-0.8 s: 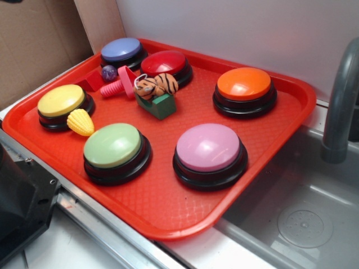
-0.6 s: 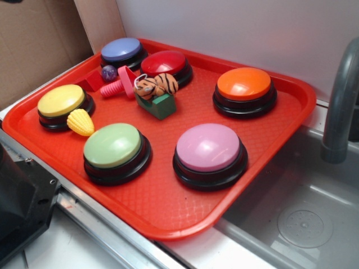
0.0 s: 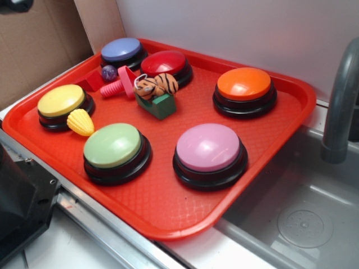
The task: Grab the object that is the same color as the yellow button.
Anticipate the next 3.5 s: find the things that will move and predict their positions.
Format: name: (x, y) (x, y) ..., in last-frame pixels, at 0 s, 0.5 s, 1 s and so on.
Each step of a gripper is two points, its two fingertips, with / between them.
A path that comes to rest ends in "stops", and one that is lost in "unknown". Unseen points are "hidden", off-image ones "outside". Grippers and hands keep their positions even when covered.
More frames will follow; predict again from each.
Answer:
yellow toy corn: (81, 122) (81, 122) (81, 122) (81, 122) (82, 122) (84, 123) (86, 106) (88, 64)
robot's right gripper: outside/(26, 11) (4, 54)/(52, 37) (29, 91)/(74, 70) (52, 115)/(93, 96) (65, 128)/(103, 110) (71, 136)/(106, 118) (72, 128)/(102, 115) (78, 82)/(112, 77)

